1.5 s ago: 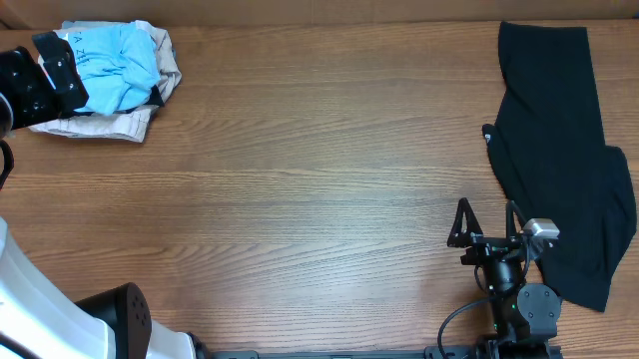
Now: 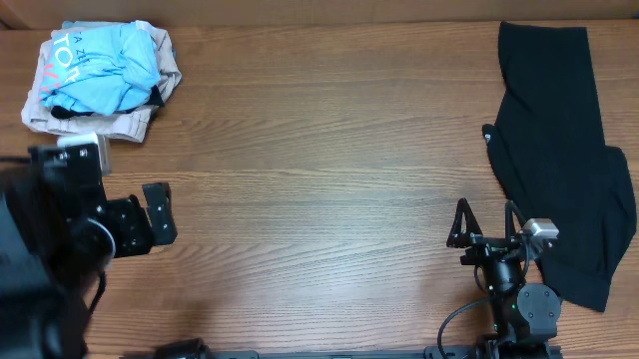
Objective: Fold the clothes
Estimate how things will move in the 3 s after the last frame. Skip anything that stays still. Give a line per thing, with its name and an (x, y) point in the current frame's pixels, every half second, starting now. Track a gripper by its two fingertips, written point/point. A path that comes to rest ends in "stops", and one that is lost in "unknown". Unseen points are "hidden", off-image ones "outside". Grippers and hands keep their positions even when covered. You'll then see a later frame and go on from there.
robot's left gripper: (95, 192)/(166, 182) (131, 181)/(193, 179) (162, 205)/(218, 206) (167, 211)/(220, 211) stops

